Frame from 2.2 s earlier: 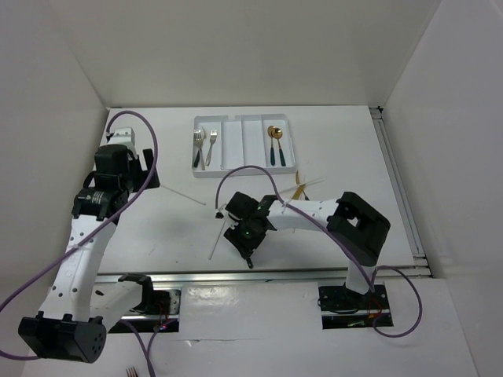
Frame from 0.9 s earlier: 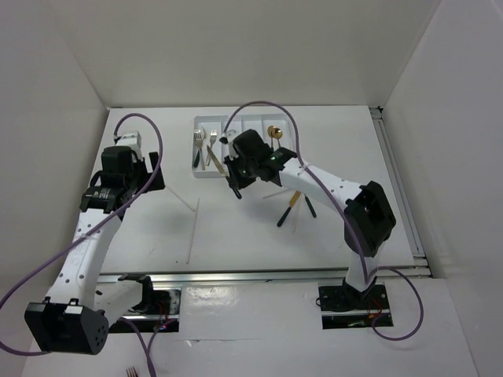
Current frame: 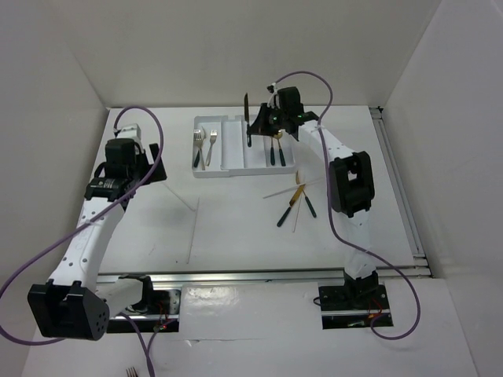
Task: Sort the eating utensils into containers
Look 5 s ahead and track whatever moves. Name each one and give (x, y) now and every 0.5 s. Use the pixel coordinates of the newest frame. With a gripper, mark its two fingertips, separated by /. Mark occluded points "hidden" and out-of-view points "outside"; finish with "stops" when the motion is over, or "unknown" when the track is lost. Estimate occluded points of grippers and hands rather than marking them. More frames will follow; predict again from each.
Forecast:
gold knife with dark green handle: (248, 120) (251, 128) (248, 143) stops
gold knife with dark green handle: (291, 206) (291, 206) (291, 206) (291, 206) (291, 206) (291, 206) (291, 206) (291, 206) (290, 206) (285, 195) (274, 166)
gold fork with dark green handle: (305, 194) (305, 194) (305, 194) (305, 194) (305, 194) (305, 194) (304, 194) (301, 195) (298, 196) (295, 197) (293, 197)
white chopstick: (294, 188) (294, 188) (294, 188) (294, 188) (294, 188) (294, 188) (294, 188) (291, 188) (284, 188) (272, 183) (252, 195)
robot's left gripper: (135, 174)/(162, 169) (137, 171)/(164, 166) (138, 168)/(165, 163) (145, 168)/(171, 164) (153, 166)/(179, 164) (150, 166)/(177, 163) (149, 166)/(176, 164) (148, 167)/(175, 164) (147, 166)/(174, 163) (149, 167)/(176, 164) (153, 167)/(180, 165)
robot's right gripper: (249, 132)/(249, 132) (252, 140)/(252, 140) (252, 148)/(259, 150) (269, 153)/(276, 153) (280, 209)/(287, 209) (285, 220)/(292, 219) (281, 215)/(287, 215) (281, 214)/(288, 214) (288, 218)/(292, 218) (288, 206)/(290, 206) (277, 180)/(279, 179)

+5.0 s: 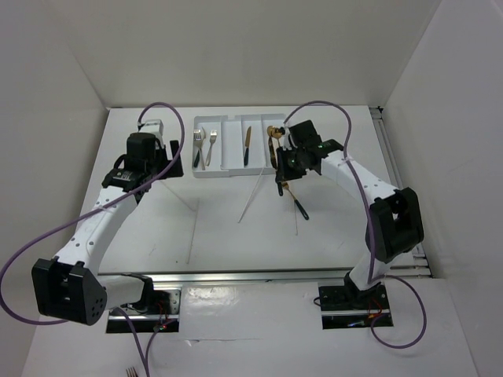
gold knife with dark green handle: (276, 168) (250, 136) (257, 140) stops
gold fork with dark green handle: (293, 197) (293, 197) (293, 197) (293, 197) (293, 197) (293, 197) (294, 197) (296, 189) (245, 137) (214, 119) (211, 144)
robot's left gripper: (153, 167)/(180, 165) (151, 166)/(178, 165) (150, 164)/(177, 162) (154, 163)/(180, 162) (161, 163)/(187, 164) (160, 163)/(187, 164) (161, 164)/(187, 164) (160, 165)/(186, 165) (136, 151)/(164, 146) (122, 157)/(150, 150) (122, 159)/(150, 153)
robot's right gripper: (277, 180)/(279, 179) (251, 149)/(253, 148) (251, 149)/(259, 148) (281, 152)/(288, 148) (302, 197)/(307, 191) (298, 214)/(304, 208) (302, 211)/(304, 210) (310, 201)/(311, 200) (252, 153)/(253, 151) (214, 137)/(215, 137) (211, 162)/(212, 163)

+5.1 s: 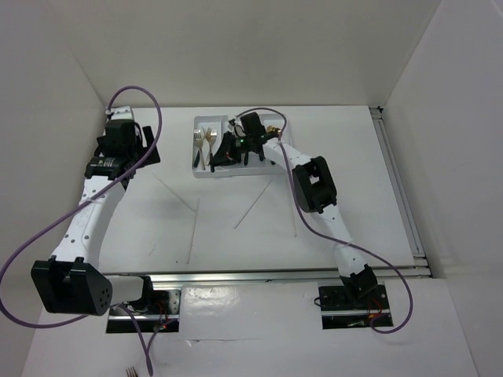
white chopstick: (174, 192) (174, 192) (174, 192) (174, 192) (174, 192) (175, 192) (179, 188) (177, 179) (199, 136) (230, 106) (235, 130)
robot's left gripper: (123, 160)/(151, 153) (135, 182)/(161, 175) (161, 214)/(178, 207) (173, 218)/(188, 213) (179, 201)/(191, 197) (181, 203)/(191, 199) (178, 199)/(179, 199) (178, 196)/(179, 196) (204, 132)/(205, 132) (229, 139)/(230, 139) (233, 149)/(233, 149)
robot's right gripper: (210, 164)/(212, 165) (211, 152)/(218, 153) (240, 137)/(251, 129) (258, 149)/(268, 142) (263, 148)/(273, 142) (274, 143)/(284, 138) (284, 141)/(292, 137) (283, 141)/(289, 138) (283, 149)/(290, 146) (281, 149)/(300, 141) (285, 148)/(305, 141)

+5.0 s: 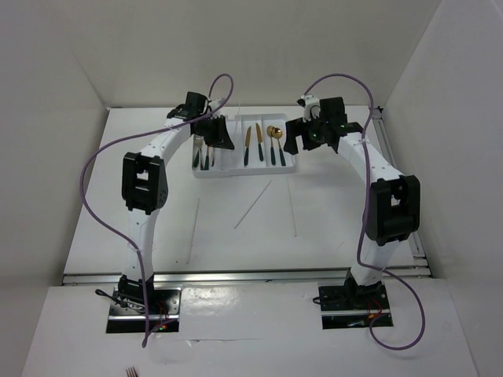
white chopstick: (235, 129) (232, 142) (222, 144) stops
white chopstick: (193, 230) (193, 230) (193, 230) (193, 230) (193, 230) (193, 230) (193, 230) (193, 230) (193, 230) (194, 230) (198, 218)
robot's left gripper: (233, 148)/(233, 148) (234, 155)/(234, 155) (226, 151)/(227, 151) (223, 147)/(235, 142) (196, 143)/(200, 143) (177, 209)/(191, 209) (184, 225)/(193, 224) (186, 245)/(195, 244) (188, 249)/(193, 249) (189, 249)/(189, 249) (196, 230)/(196, 230)
robot's right gripper: (285, 148)/(305, 141) (286, 148)/(306, 141) (286, 150)/(306, 143) (287, 152)/(307, 146) (281, 158)/(300, 147) (280, 160)/(300, 149) stops

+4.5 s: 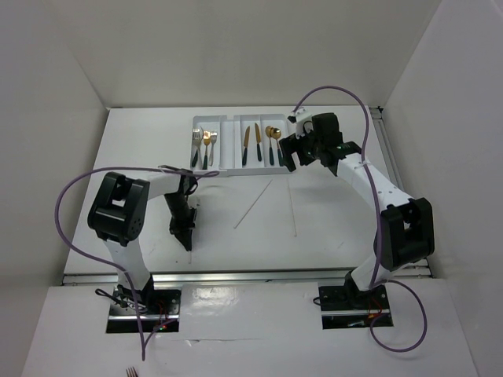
white chopstick: (194, 230) (198, 218) (199, 218) (198, 218) (207, 210) (232, 182) (227, 116) (222, 128) (221, 138) (229, 142) (232, 143)
robot's left gripper: (189, 249)/(189, 249) (196, 230)/(196, 230) (191, 229)/(202, 229) (194, 229)/(195, 229) (202, 231)/(202, 231) (231, 193)/(231, 193) (226, 126)/(226, 126) (222, 140)/(222, 140) (225, 150)/(225, 150) (223, 155)/(232, 154) (232, 192)/(242, 197)

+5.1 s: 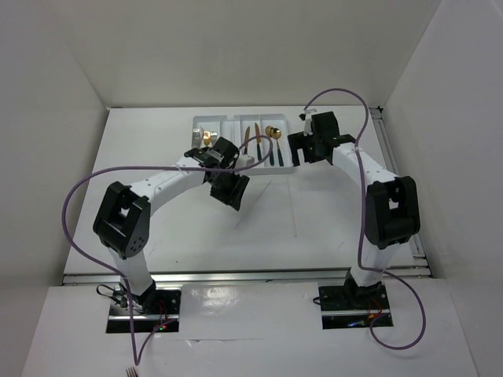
white chopstick: (253, 204) (253, 204) (253, 204) (253, 203) (253, 203) (256, 203) (255, 166) (243, 127) (234, 133) (233, 141) (232, 142)
robot's left gripper: (228, 204)/(239, 209) (233, 219)/(243, 226) (239, 214)/(246, 219) (239, 211)/(246, 217) (244, 214)/(244, 214) (236, 229)/(236, 229) (252, 165)/(252, 165) (234, 137)/(234, 137) (234, 148)/(234, 148) (226, 151)/(236, 148) (221, 131)/(233, 130)
robot's right gripper: (294, 161)/(317, 155) (307, 162)/(331, 159) (310, 161)/(333, 159) (313, 161)/(336, 159) (313, 162)/(336, 160) (317, 161)/(341, 160) (313, 158)/(336, 159) (309, 156)/(331, 158) (307, 155)/(328, 158) (304, 159)/(323, 162) (287, 180)/(302, 177)

